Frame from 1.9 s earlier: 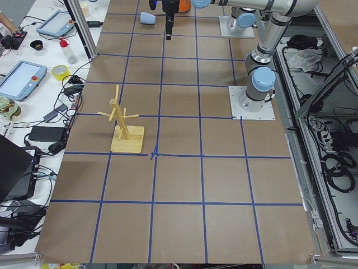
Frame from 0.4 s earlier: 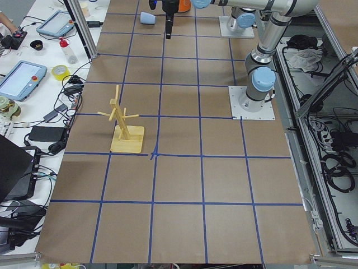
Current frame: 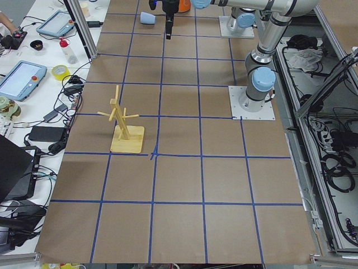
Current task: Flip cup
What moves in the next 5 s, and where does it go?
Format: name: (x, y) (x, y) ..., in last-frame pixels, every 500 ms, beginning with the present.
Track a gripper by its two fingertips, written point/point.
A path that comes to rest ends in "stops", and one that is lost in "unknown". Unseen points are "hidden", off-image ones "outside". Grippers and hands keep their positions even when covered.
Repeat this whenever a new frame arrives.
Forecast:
light blue cup: (148, 19) (148, 19) (148, 19) (148, 19) (148, 19) (148, 19) (148, 19) (146, 22) (143, 28) (140, 34) (144, 45)
robot's right gripper: outside outside (158, 0)/outside (151, 10)/(153, 2) (151, 17)/(153, 10) (150, 22)/(152, 15) (148, 24)/(151, 17) (148, 20)/(149, 14) (146, 24)/(144, 18) (147, 37)/(141, 32) (150, 51)/(141, 46)

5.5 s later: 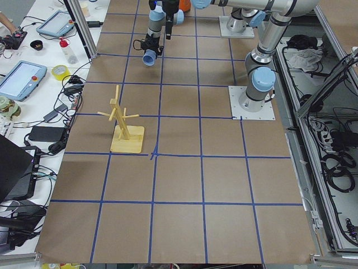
light blue cup: (150, 57) (153, 60) (157, 63) (158, 64) stops
robot's left gripper: (168, 40)/(169, 29) (168, 40)/(169, 29) (168, 40)/(169, 29) (168, 40)/(169, 29) (168, 40)/(169, 29) (169, 42)/(169, 31) (166, 50)/(167, 36) (162, 61)/(162, 46) (157, 64)/(156, 49) (156, 69)/(155, 55) (158, 70)/(157, 56)
robot's right gripper: (156, 59)/(146, 55) (161, 62)/(150, 60) (163, 65)/(152, 63) (164, 65)/(153, 64) (162, 57)/(149, 54) (160, 39)/(153, 31) (163, 14)/(163, 6) outside outside stops

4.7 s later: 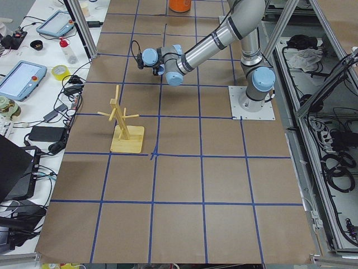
light blue cup: (159, 66) (159, 66) (158, 66) (158, 66) (156, 62) (153, 60) (143, 72) (134, 83) (134, 87) (135, 91) (135, 91)
robot's left gripper: (157, 70)/(156, 56) (158, 69)/(157, 55) (159, 67)/(157, 54) (157, 64)/(157, 56) (156, 59)/(156, 57) (153, 56)/(152, 55) (142, 69)/(142, 68) (133, 77)/(134, 77) (133, 83)/(133, 82) (136, 85)/(136, 85) (134, 85)/(135, 79)

